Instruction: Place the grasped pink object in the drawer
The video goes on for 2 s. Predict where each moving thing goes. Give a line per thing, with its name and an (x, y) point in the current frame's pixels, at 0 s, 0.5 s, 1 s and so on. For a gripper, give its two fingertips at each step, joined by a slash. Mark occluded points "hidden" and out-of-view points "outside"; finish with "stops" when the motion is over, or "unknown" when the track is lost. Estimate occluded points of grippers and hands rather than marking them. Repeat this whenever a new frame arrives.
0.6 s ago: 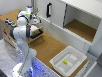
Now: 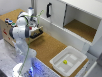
pink block: (30, 28) (31, 29) (32, 30) stops
gripper: (32, 27)/(30, 26) (33, 28)/(32, 27) (33, 29)/(32, 28) (34, 27)/(31, 26) (34, 26)/(29, 25)

